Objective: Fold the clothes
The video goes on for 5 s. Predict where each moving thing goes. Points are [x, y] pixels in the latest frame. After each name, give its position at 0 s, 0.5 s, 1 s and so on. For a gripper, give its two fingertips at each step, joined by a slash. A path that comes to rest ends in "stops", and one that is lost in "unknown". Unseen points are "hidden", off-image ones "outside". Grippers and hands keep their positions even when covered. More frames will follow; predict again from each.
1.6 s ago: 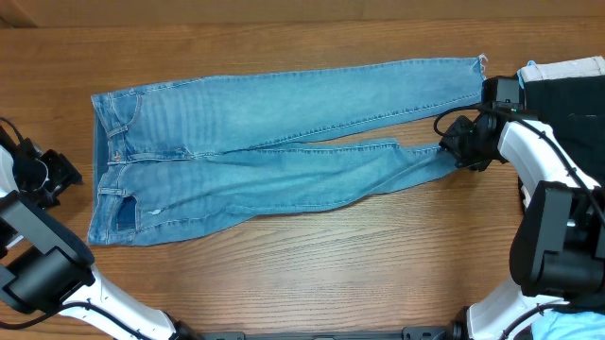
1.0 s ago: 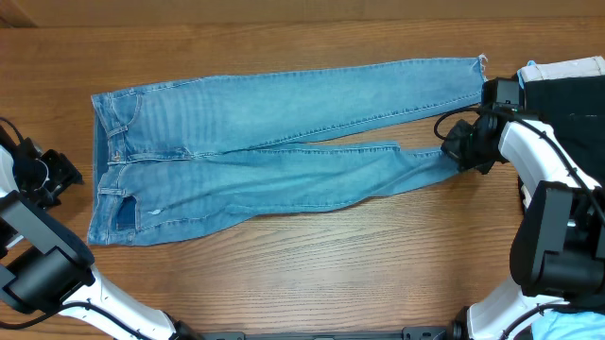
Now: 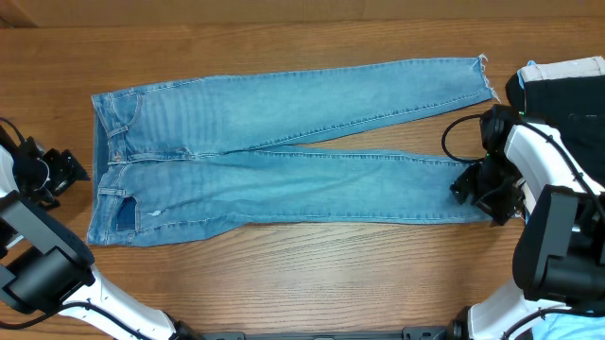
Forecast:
blue jeans: [276, 153] [276, 153] [276, 153] [276, 153] [270, 153] [256, 156] [242, 159] [231, 161] stops
robot's left gripper: [59, 205]/[88, 179] [94, 192]/[105, 181] [100, 163]/[124, 154] [105, 172]/[125, 165] [109, 166]/[109, 166] [62, 185]/[62, 185] [40, 203]/[53, 196] [112, 157]/[113, 157] [130, 187]/[137, 185] [120, 193]/[132, 189] [117, 191]/[129, 187]
robot's right gripper: [462, 204]/[493, 226] [433, 167]/[461, 190] [437, 138]/[468, 156] [437, 138]/[467, 156] [437, 139]/[467, 157] [440, 143]/[470, 161] [455, 162]/[485, 185] [445, 192]/[454, 200] [453, 197]/[454, 197] [473, 198]/[473, 198] [433, 199]/[433, 199]

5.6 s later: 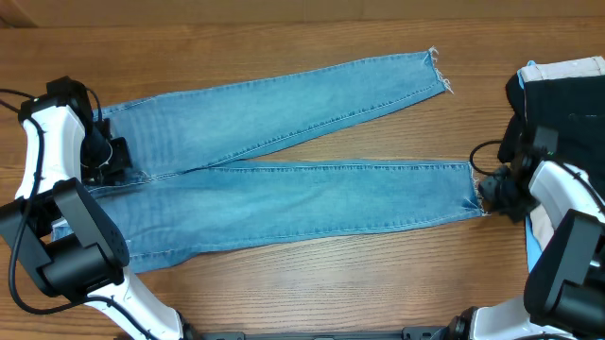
robot's left gripper: [116, 184]/[123, 181] [113, 163]/[114, 163] [114, 162]/[114, 162] [90, 157]/[103, 155] [22, 117]/[73, 106] [102, 202]/[122, 192] [102, 278]/[134, 237] [122, 293]/[142, 249] [124, 289]/[134, 267] [123, 269]/[123, 269] [107, 254]/[109, 251]
robot's right gripper: [494, 205]/[494, 205] [435, 210]/[435, 210] [449, 224]/[449, 225] [493, 225]/[493, 225] [485, 153]/[499, 168] [479, 159]/[505, 187] [477, 163]/[505, 190] [478, 163]/[505, 190] [482, 165]/[510, 192] [490, 167]/[519, 195] [506, 205]/[523, 232]

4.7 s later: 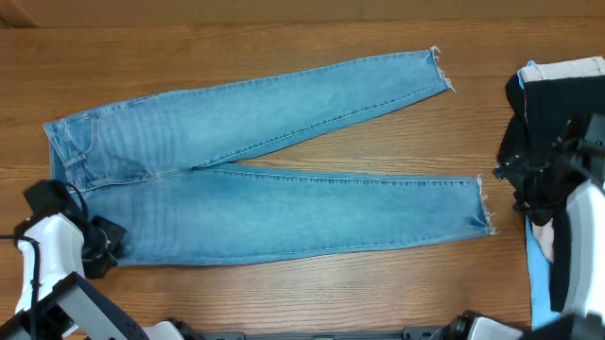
blue jeans: [238, 171] [238, 169] [238, 169] [238, 167] [257, 149] [262, 135] [261, 124] [263, 121] [256, 121] [253, 122] [251, 123]
robot's left gripper: [113, 258]/[113, 257] [107, 255]/[110, 251] [107, 256]/[110, 251] [110, 249]/[110, 248] [105, 230]/[106, 228] [82, 174]/[86, 171] [95, 118]/[98, 116] [114, 106]/[117, 105] [110, 111]/[118, 105] [105, 125]/[129, 107] [184, 136]/[208, 126]
robot's right gripper: [498, 176]/[523, 205] [489, 214]/[505, 243] [466, 229]/[472, 247] [475, 224]/[475, 224] [533, 177]/[533, 177] [492, 111]/[492, 111] [489, 71]/[489, 71] [482, 67]/[482, 67] [460, 45]/[473, 68] [459, 88]/[470, 111] [461, 90]/[477, 107]

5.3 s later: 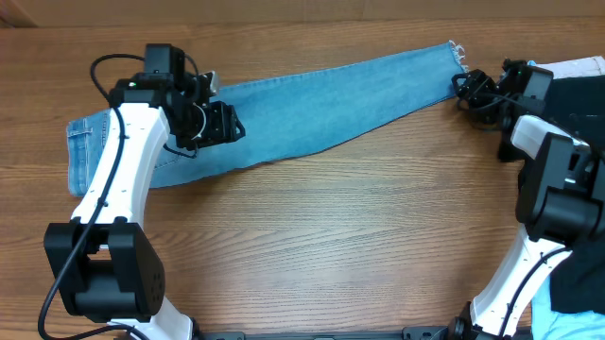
blue jeans: [251, 123] [256, 124] [275, 128] [285, 131] [285, 131] [279, 133] [254, 135] [236, 138] [230, 141] [225, 145] [221, 146]
robot's left gripper: [217, 137]/[241, 131] [224, 139]/[247, 133] [224, 133]/[247, 129] [223, 129]/[246, 125] [223, 128]/[246, 125] [175, 93]/[198, 87] [141, 73]/[169, 66] [141, 73]/[169, 66] [139, 69]/[169, 62] [140, 69]/[170, 62] [141, 83]/[176, 74]
robot's right gripper: [453, 80]/[469, 97] [457, 84]/[457, 84] [497, 110]/[501, 117] [494, 119]/[507, 137] [480, 123]/[485, 130] [471, 103]/[471, 103] [325, 145]/[325, 145] [280, 149]/[280, 149] [240, 133]/[240, 133] [208, 129]/[210, 127] [233, 153]/[249, 148]

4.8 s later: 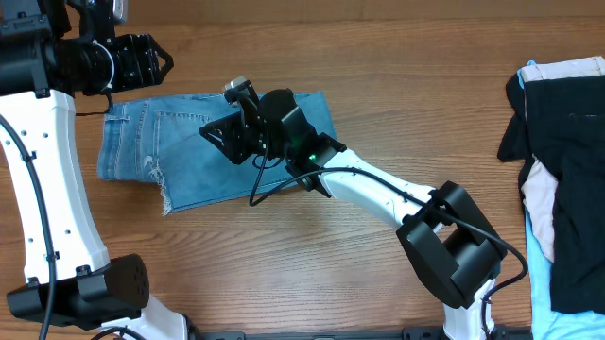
blue jeans: [221, 146] [221, 146] [221, 146] [222, 146] [228, 146] [225, 144] [225, 144] [226, 144] [220, 135] [207, 133] [194, 134]
robot's left gripper: [140, 69]/[170, 62] [156, 124]/[191, 113] [155, 171]/[188, 159] [157, 169]/[180, 162] [167, 157]/[170, 156] [161, 149]/[168, 147] [150, 158]/[175, 152] [174, 160]/[174, 160] [148, 113]/[148, 113] [105, 111]/[106, 111] [90, 112]/[90, 112]
robot's right gripper: [205, 131]/[210, 128] [306, 117]/[321, 119] [363, 110]/[380, 115] [366, 113]/[382, 116] [367, 112]/[383, 116] [368, 110]/[384, 113] [368, 110]/[384, 113] [369, 110]/[384, 113] [369, 107]/[383, 110] [369, 106]/[384, 109] [306, 133]/[314, 133]

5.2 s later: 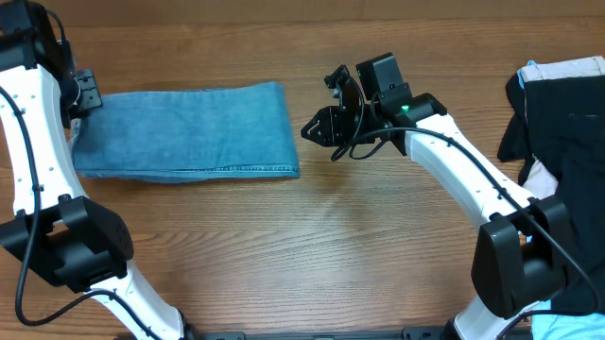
robot's left gripper: [79, 114]/[80, 113] [78, 126]/[105, 119] [89, 132]/[121, 123] [100, 137]/[126, 133] [106, 129]/[106, 129] [82, 150]/[105, 139] [98, 165]/[107, 159] [91, 140]/[91, 140] [69, 136]/[91, 125] [159, 114]/[159, 114] [157, 139]/[164, 137]
robot's right gripper: [304, 134]/[311, 134] [307, 135]/[315, 135] [312, 142]/[320, 143] [313, 145]/[321, 146] [313, 145]/[321, 146] [314, 145]/[322, 146] [314, 145]/[322, 146] [314, 145]/[322, 146] [314, 145]/[322, 146] [276, 137]/[279, 137] [273, 159]/[283, 161]

